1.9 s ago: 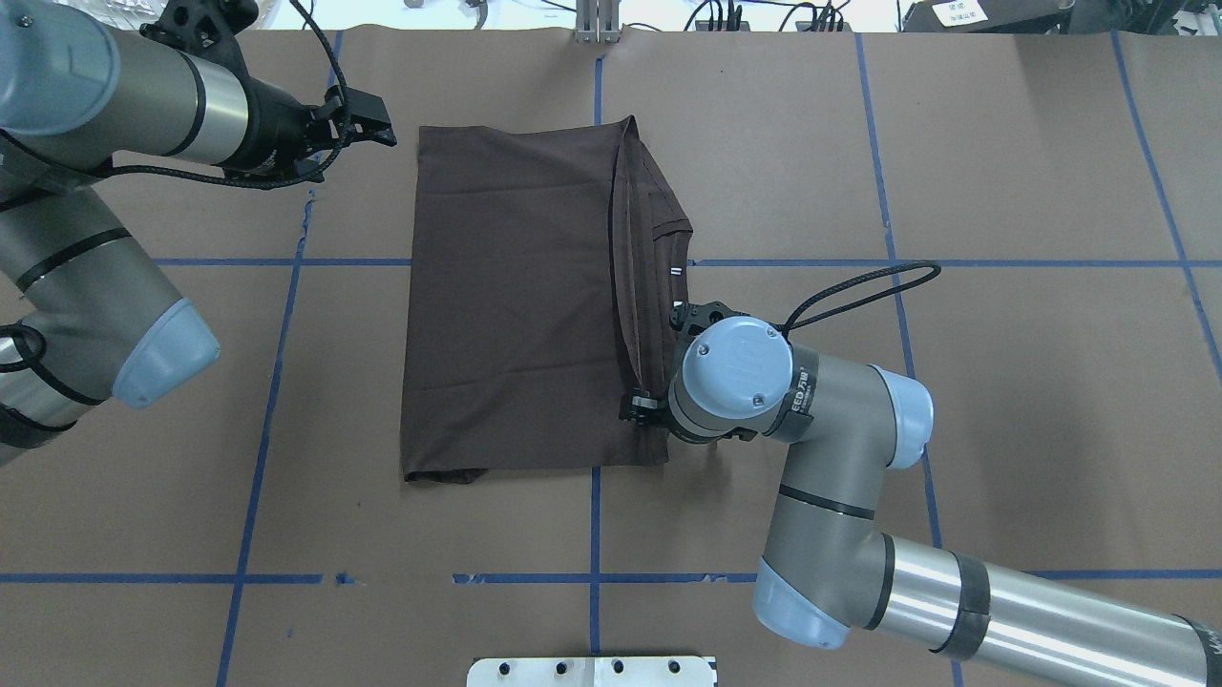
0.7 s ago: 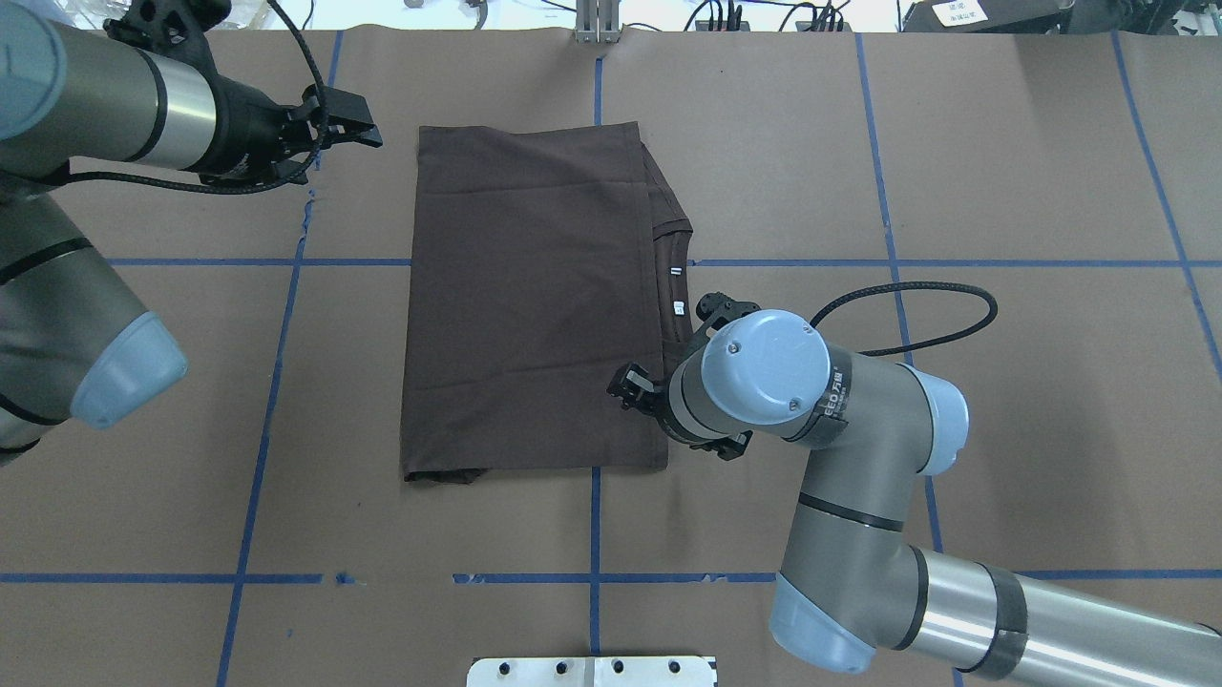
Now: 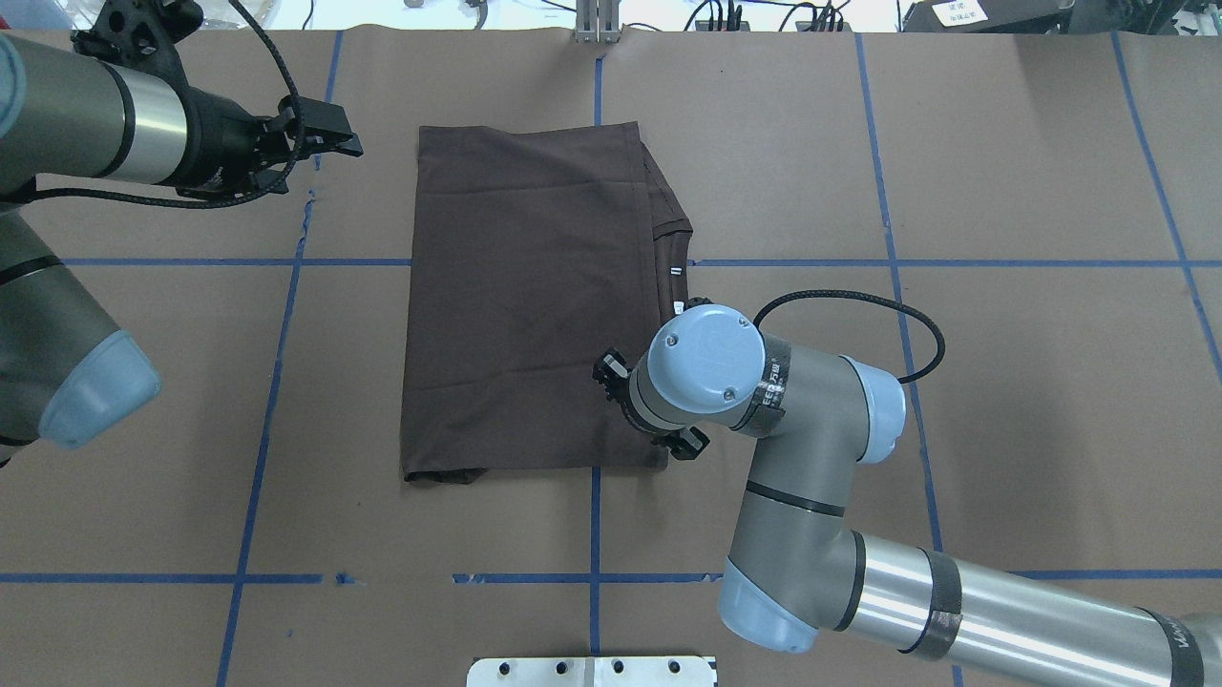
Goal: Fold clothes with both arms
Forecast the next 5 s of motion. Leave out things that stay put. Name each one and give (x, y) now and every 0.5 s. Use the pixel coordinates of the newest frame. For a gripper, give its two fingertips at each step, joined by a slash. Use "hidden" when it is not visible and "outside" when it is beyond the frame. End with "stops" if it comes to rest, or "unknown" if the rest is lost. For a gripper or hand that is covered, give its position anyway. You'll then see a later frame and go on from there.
dark brown t-shirt: (540, 300) (540, 300) (540, 300) (540, 300) (540, 300) (545, 304) (562, 327) (578, 349) (582, 354) (586, 358) (592, 365)
robot's left gripper: (289, 181)/(357, 147) (288, 182)/(356, 148) (287, 181)/(355, 147) (285, 181)/(354, 147) (285, 182)/(354, 147) (286, 183)/(354, 148) (337, 262)/(402, 221) (438, 441)/(502, 395) (445, 550)/(507, 512) (447, 567)/(503, 532) (470, 555)/(481, 547)
robot's right gripper: (617, 398)/(659, 437) (617, 398)/(658, 437) (622, 401)/(663, 439) (626, 414)/(662, 446) (640, 432)/(646, 437) (638, 428)/(640, 430) (676, 438)/(678, 441) (693, 465)/(695, 468) (698, 478)/(700, 480) stops

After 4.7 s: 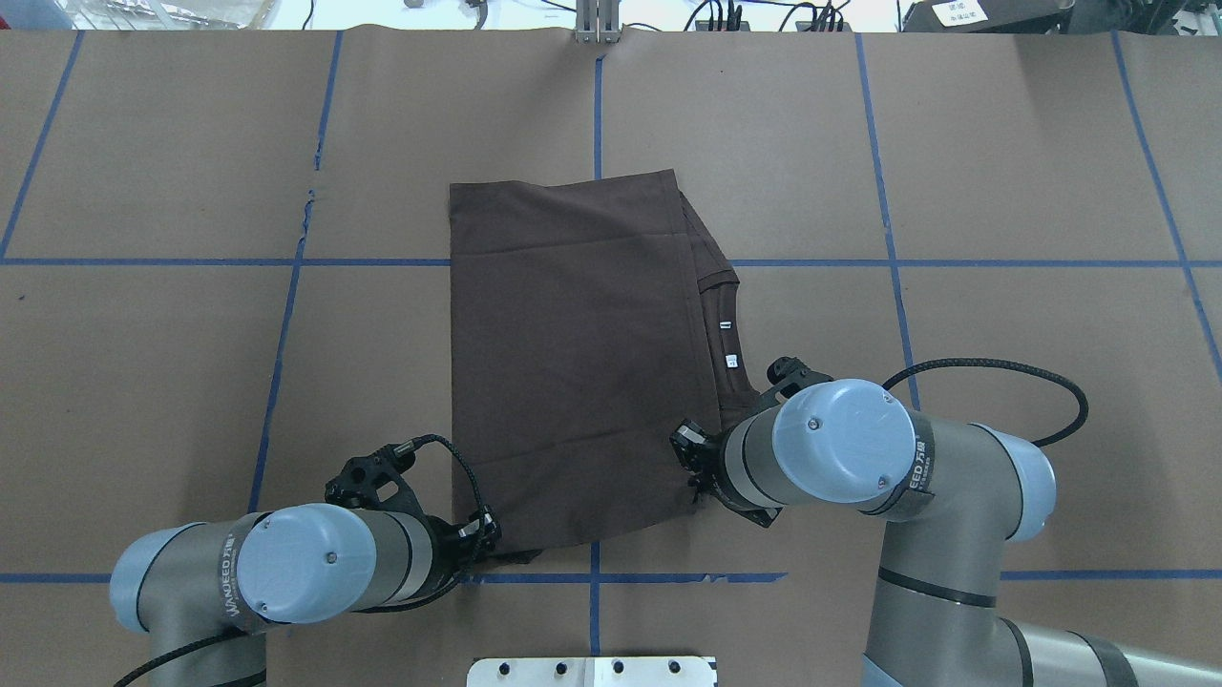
dark brown t-shirt: (588, 361) (595, 369) (601, 378) (607, 383) (605, 359) (604, 336) (601, 317) (598, 302) stops
robot's left gripper: (453, 563)/(494, 537) (477, 551)/(479, 550) (479, 571)/(481, 570) (458, 462)/(460, 461) (464, 347)/(466, 346) (467, 272)/(469, 272) (440, 189)/(469, 177) (398, 170)/(456, 147) (266, 158)/(327, 161) (15, 96)/(77, 120) outside
robot's right gripper: (699, 480)/(701, 482) (698, 483)/(701, 486) (707, 553)/(710, 555) (710, 443)/(713, 446) (687, 337)/(689, 340) (681, 287)/(684, 289) (673, 172)/(691, 190) (710, 135)/(762, 177) (880, 156)/(944, 179) (1114, 132)/(1186, 137) outside

